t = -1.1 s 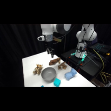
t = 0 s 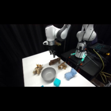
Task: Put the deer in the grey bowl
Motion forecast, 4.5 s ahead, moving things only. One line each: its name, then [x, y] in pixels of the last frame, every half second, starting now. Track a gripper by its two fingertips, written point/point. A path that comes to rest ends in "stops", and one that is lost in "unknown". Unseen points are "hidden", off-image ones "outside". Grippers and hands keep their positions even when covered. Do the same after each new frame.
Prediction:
brown plush deer: [55, 61] [55, 61] [55, 61] [54, 60] [53, 54] [52, 50] [49, 54] [47, 61] [50, 67] [52, 72]
gripper: [51, 54]/[54, 57] [53, 57]/[56, 60] [53, 60]/[55, 63] [53, 61]/[54, 62] [53, 55]/[53, 56] [50, 50]/[50, 50] [46, 53]/[46, 54] [46, 63]/[46, 64] [48, 69]/[48, 70] [47, 67]/[49, 72]

